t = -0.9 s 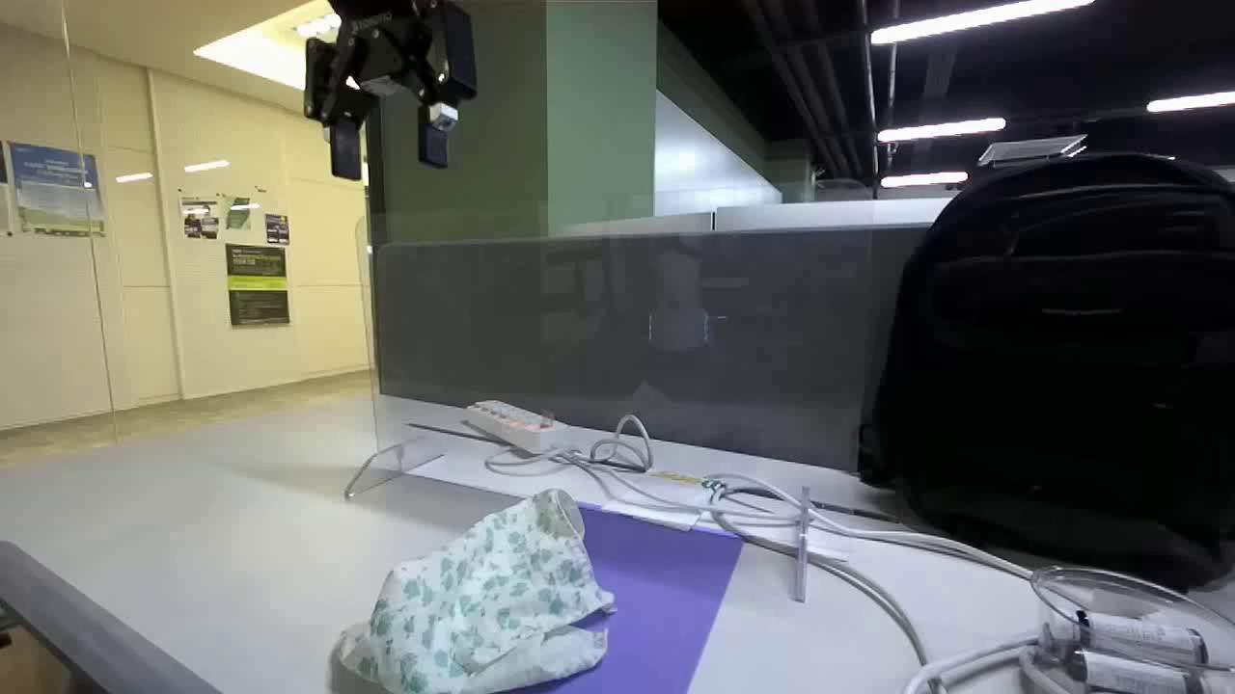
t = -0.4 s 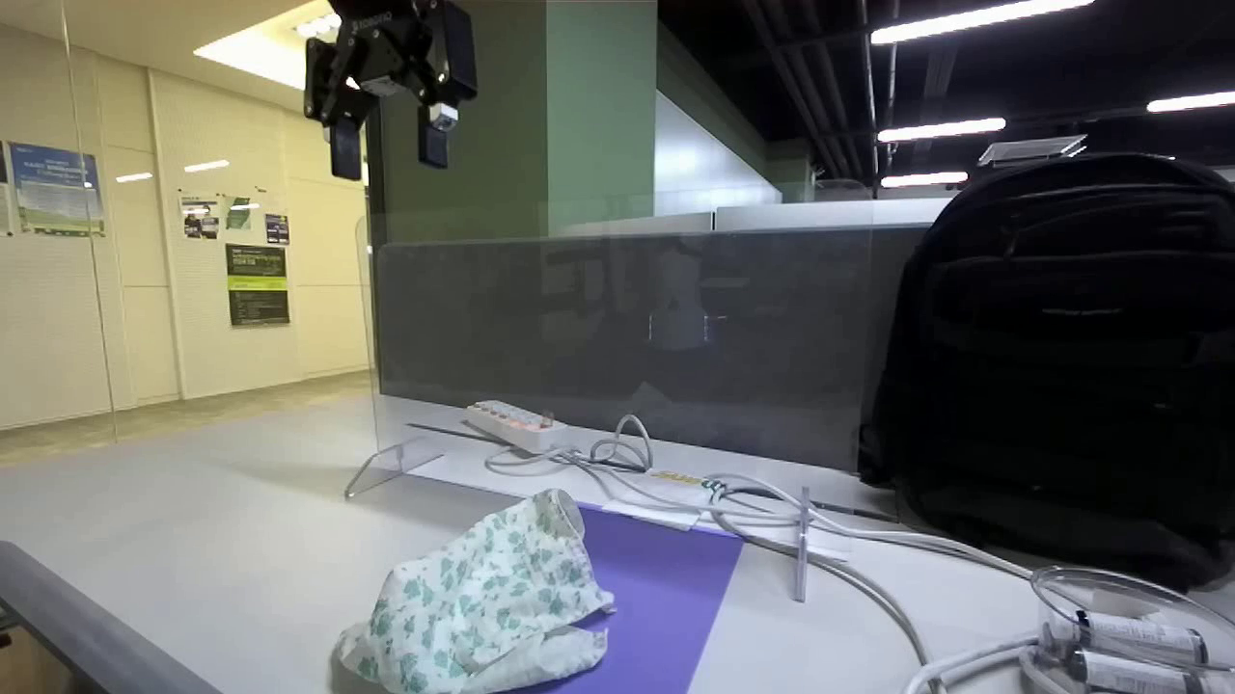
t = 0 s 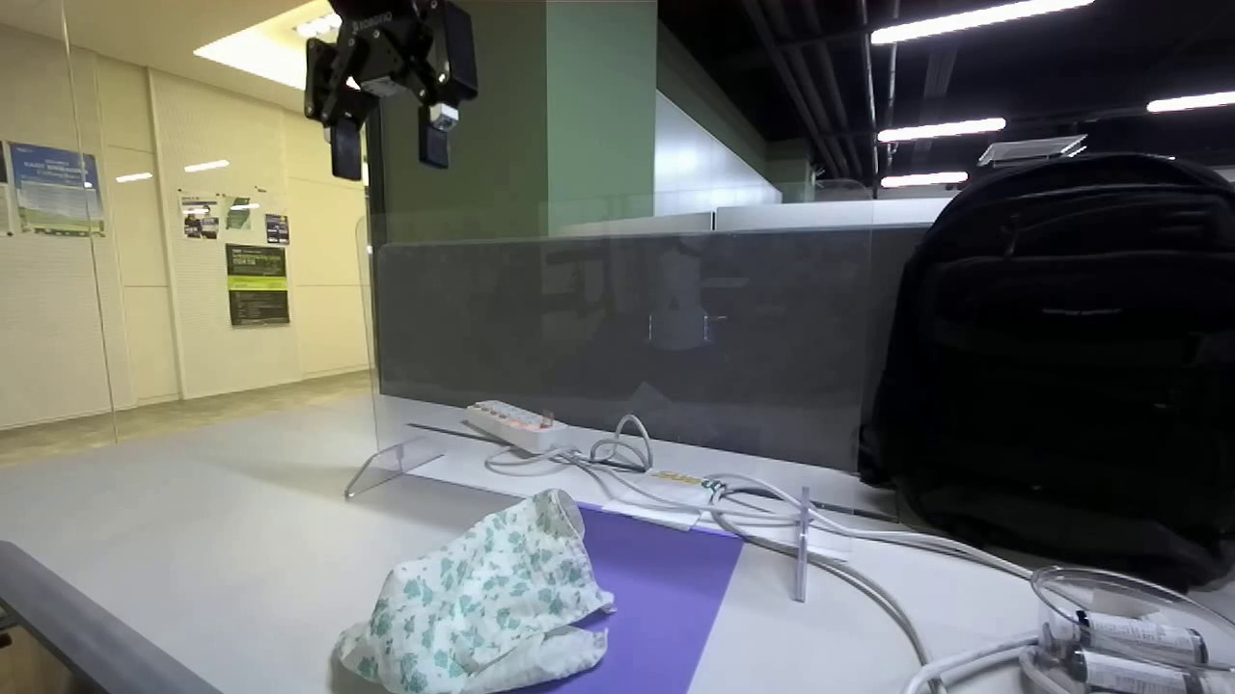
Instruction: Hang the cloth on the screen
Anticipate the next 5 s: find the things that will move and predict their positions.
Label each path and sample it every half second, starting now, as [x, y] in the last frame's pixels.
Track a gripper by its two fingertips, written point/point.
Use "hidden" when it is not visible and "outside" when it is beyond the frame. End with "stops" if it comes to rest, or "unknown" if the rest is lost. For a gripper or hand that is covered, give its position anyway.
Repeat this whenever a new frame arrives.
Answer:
white cloth with green pattern: [488, 603] [488, 603] [488, 603] [488, 603] [488, 603] [488, 603] [488, 603] [488, 603] [490, 593] [506, 534] [528, 445]
gripper: [433, 165]/[352, 178] [486, 227]/[408, 236] [512, 358]/[438, 356] [522, 393]/[450, 387] [562, 433]/[485, 422] [590, 479]/[509, 471] [592, 500]/[517, 495] [565, 509]/[528, 506] [545, 486]/[543, 486] [551, 394]/[550, 394] [532, 262]/[531, 262]

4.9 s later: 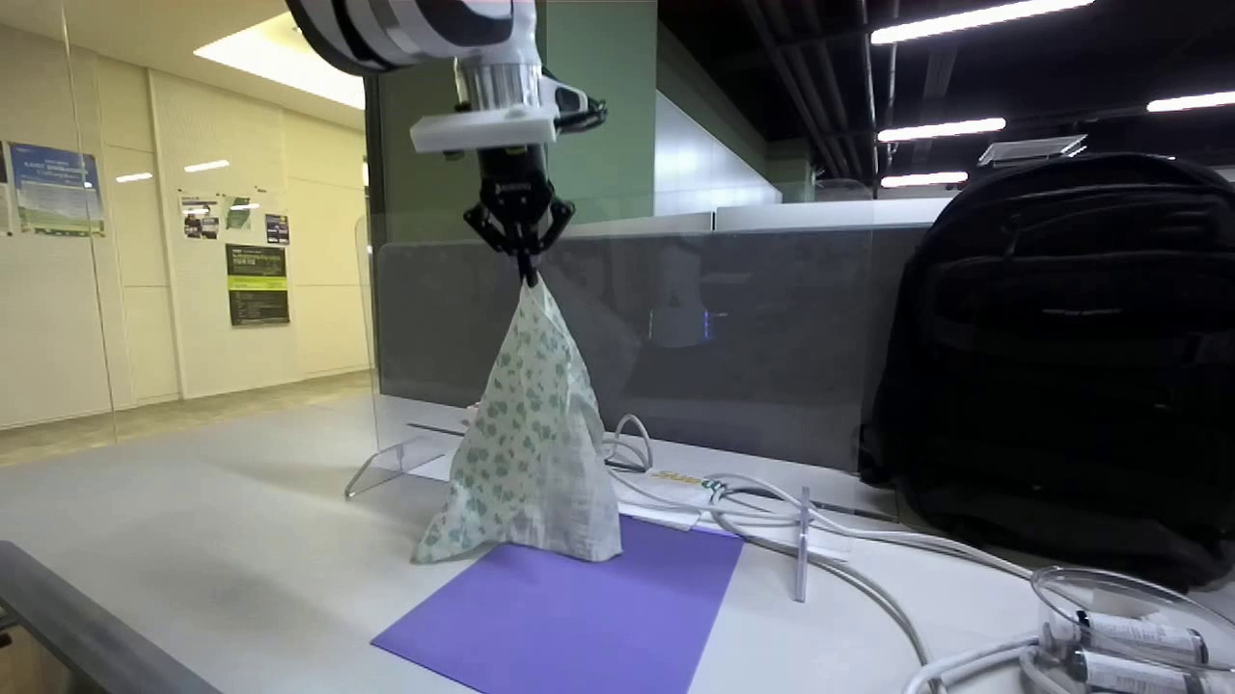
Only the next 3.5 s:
white cloth with green pattern: [527, 451] [531, 428] [540, 400] [539, 341] [510, 261] [518, 240] [521, 252] [521, 262]
gripper: [531, 285]/[530, 285] [533, 266]/[532, 266] [549, 259]/[548, 260] [561, 207]/[560, 207] [556, 142]/[555, 142] [587, 130]/[586, 130] [611, 164]/[604, 167] [632, 168]/[597, 180]

